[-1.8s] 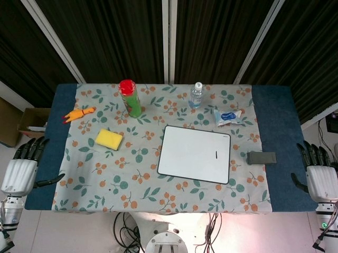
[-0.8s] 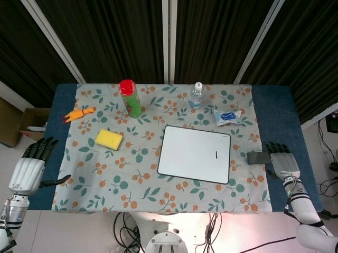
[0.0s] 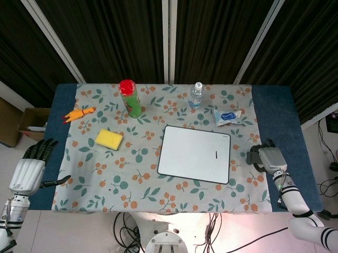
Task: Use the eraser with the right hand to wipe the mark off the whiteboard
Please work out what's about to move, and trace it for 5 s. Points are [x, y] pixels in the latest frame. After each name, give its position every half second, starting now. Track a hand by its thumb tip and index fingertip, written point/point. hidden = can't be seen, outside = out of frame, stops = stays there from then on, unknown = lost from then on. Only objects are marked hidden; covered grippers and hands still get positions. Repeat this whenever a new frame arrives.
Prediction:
dark grey eraser: [261, 158] [262, 154] [237, 144] [219, 143] [214, 146] [212, 148] [211, 155] [211, 162] [214, 152] [216, 145] [216, 154]
left robot hand: [71, 176]/[58, 141] [69, 176]/[56, 141] [68, 175]/[55, 141] [66, 174]/[52, 141] stops
right robot hand: [255, 163]/[251, 150] [255, 160]/[252, 146] [231, 151]/[228, 136] [213, 149]/[210, 135] [208, 152]/[205, 138] [206, 154]/[203, 141] [204, 160]/[201, 147] [204, 167]/[201, 154] [207, 158]/[204, 144] [209, 151]/[206, 138] [209, 160]/[206, 146]

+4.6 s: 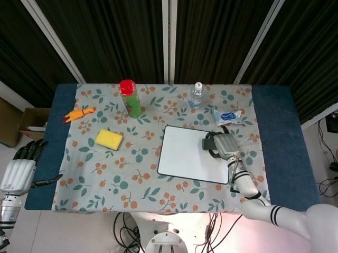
dark grey eraser: [216, 144] [216, 157] [218, 159] [219, 154] [220, 145] [218, 149] [216, 161] [229, 164] [251, 162] [259, 167] [259, 166]
left robot hand: [62, 174]/[49, 142] [65, 175]/[52, 142] [66, 175]/[53, 142] [65, 175]/[52, 141] [64, 175]/[51, 142] [67, 175]/[54, 142] [70, 177]/[58, 143] [71, 178]/[60, 144] [72, 178]/[61, 144] [72, 178]/[61, 144] [70, 177]/[58, 143]
right robot hand: [209, 150]/[206, 137] [209, 162]/[206, 149] [212, 165]/[208, 151] [213, 160]/[210, 146] [213, 151]/[211, 137] [211, 155]/[208, 141] [210, 168]/[206, 154] [222, 171]/[219, 156] [244, 169]/[241, 154] [253, 174]/[250, 154] [268, 177]/[270, 147]

